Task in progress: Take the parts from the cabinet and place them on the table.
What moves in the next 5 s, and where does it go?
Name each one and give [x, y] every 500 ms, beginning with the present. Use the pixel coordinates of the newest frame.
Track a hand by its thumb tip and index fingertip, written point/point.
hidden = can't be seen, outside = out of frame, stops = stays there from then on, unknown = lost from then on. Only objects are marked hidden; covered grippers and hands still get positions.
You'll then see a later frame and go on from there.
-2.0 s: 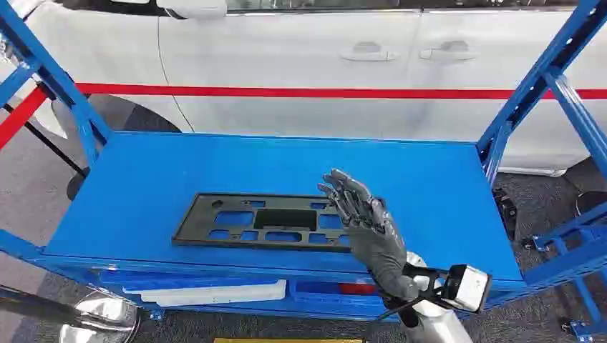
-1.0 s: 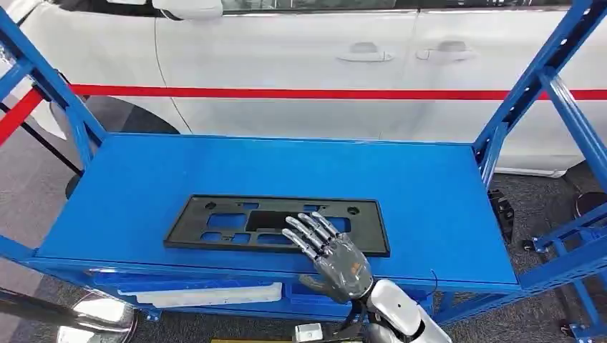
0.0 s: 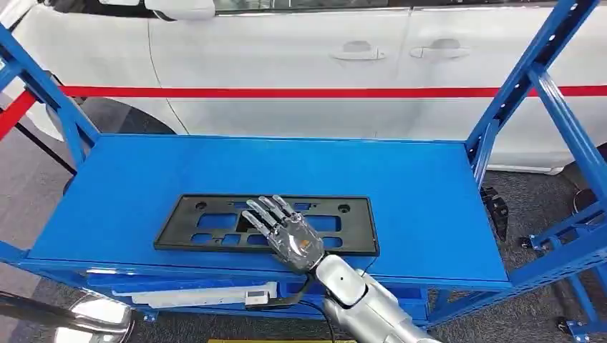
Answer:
black license plate bracket: [269, 225] [281, 214] [282, 210] [270, 197] [384, 123] [441, 175] [432, 166] [426, 161] [421, 150] [418, 141] [421, 135]
five-fingered robot hand: [274, 255]/[243, 213] [267, 237]/[249, 218] [269, 233]/[251, 217] [273, 220]/[257, 203] [355, 188]/[361, 158] [429, 205]/[377, 192] [422, 197]/[360, 178] [412, 198]/[360, 180] [392, 221]/[374, 198] [397, 213]/[380, 184] [409, 199]/[390, 169]

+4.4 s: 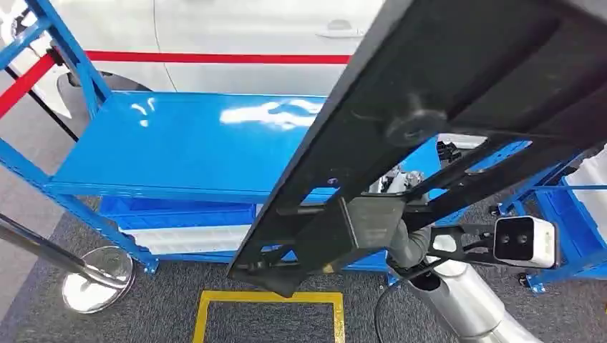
black license plate bracket: [417, 142] [420, 136] [424, 129] [427, 123] [403, 123] [348, 198] [289, 254] [232, 289] [223, 280] [223, 275] [261, 282]
five-fingered robot hand: [395, 216]/[377, 187] [407, 202]/[388, 172] [419, 188]/[399, 157] [432, 174]/[410, 142] [402, 184]/[372, 147] [361, 246]/[323, 218] [322, 287]/[284, 259] [284, 314]/[251, 295] [276, 309]/[244, 285] [273, 305]/[245, 282] [298, 317]/[258, 296]

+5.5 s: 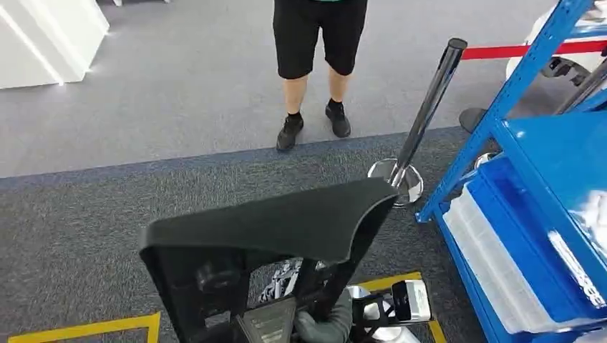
black license plate bracket: [261, 284] [253, 276] [245, 279] [240, 282] [238, 282] [236, 282] [235, 284] [234, 287] [233, 289] [235, 284] [243, 273]
five-fingered robot hand: [299, 317]/[263, 296] [290, 304]/[260, 281] [285, 305]/[260, 281] [282, 309]/[257, 284] [281, 309]/[256, 285] [280, 309]/[256, 285] [280, 309]/[256, 286] [281, 312]/[256, 287] [281, 313]/[255, 290] [280, 312]/[251, 289] [284, 303]/[255, 280]
hand of person in green shirt: outside [494, 5]/[497, 20] [559, 20]/[561, 38] outside outside outside outside outside outside outside outside

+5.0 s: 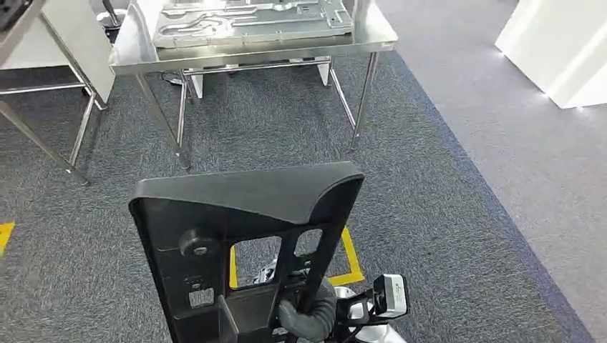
black license plate bracket: [243, 273] [250, 265] [253, 263] [254, 262] [256, 259] [260, 256] [259, 256] [261, 254] [265, 256] [269, 243] [277, 148]
five-fingered robot hand: [284, 303]/[255, 280] [288, 298]/[260, 275] [289, 295]/[262, 272] [291, 295]/[263, 271] [291, 292]/[265, 269] [293, 289]/[268, 265] [290, 287]/[268, 263] [291, 286]/[270, 262] [293, 289]/[272, 265] [293, 277]/[273, 250] [291, 172]/[274, 137]

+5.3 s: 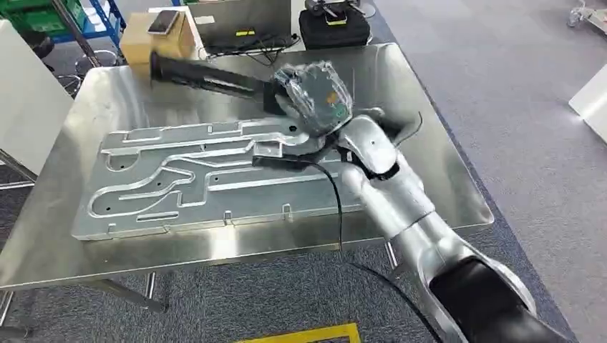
black license plate bracket: [281, 97] [290, 91] [284, 144] [289, 167] [291, 170] [294, 168] [297, 164] [290, 150] [284, 130] [371, 127] [492, 130]
five-fingered robot hand: [289, 116]/[275, 77] [273, 105]/[257, 73] [282, 150]/[263, 107] [280, 174]/[259, 119] [303, 144]/[280, 70] [352, 195]/[351, 123] [406, 281]/[435, 218] [435, 312]/[470, 263] outside outside outside
left hand of person in white shirt: outside outside outside outside outside outside outside [415, 23]/[410, 30] [381, 80]/[356, 84] [437, 133]/[406, 135] [531, 176]/[500, 179]
right hand of person in white shirt: outside outside outside outside outside outside outside [491, 39]/[494, 45] [514, 49]/[518, 56] outside outside

